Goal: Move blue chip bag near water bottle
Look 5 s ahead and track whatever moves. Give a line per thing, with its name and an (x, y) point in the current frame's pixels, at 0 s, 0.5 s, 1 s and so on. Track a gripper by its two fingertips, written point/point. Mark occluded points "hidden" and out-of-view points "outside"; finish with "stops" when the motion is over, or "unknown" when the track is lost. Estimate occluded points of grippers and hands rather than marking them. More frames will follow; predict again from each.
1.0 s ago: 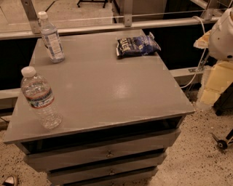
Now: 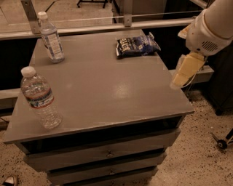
blue chip bag: (137, 46) (137, 46) (137, 46) (137, 46) (137, 46) (134, 46) (137, 45) (131, 44) (119, 52) (112, 64) (104, 74)
robot gripper: (174, 87)/(179, 35) (152, 69)/(164, 28) (138, 58)/(157, 26) (135, 55)/(153, 29) (133, 55)/(150, 31) (135, 50)/(144, 37) (139, 43)/(141, 39) (134, 39)/(136, 36) (124, 45)/(126, 42) (118, 56)/(120, 53) (111, 66)/(113, 62)

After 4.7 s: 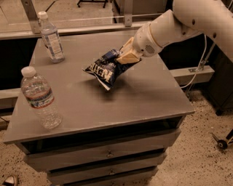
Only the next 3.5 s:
blue chip bag: (109, 68) (101, 77) (93, 86) (88, 88) (86, 90) (91, 88) (93, 88) (93, 88)
robot gripper: (116, 60)/(118, 56) (109, 69)/(111, 65) (101, 77)/(103, 73) (97, 80)/(99, 76) (95, 83)/(97, 78) (99, 94)/(100, 66) (115, 91)/(117, 52) (137, 81)/(141, 38)

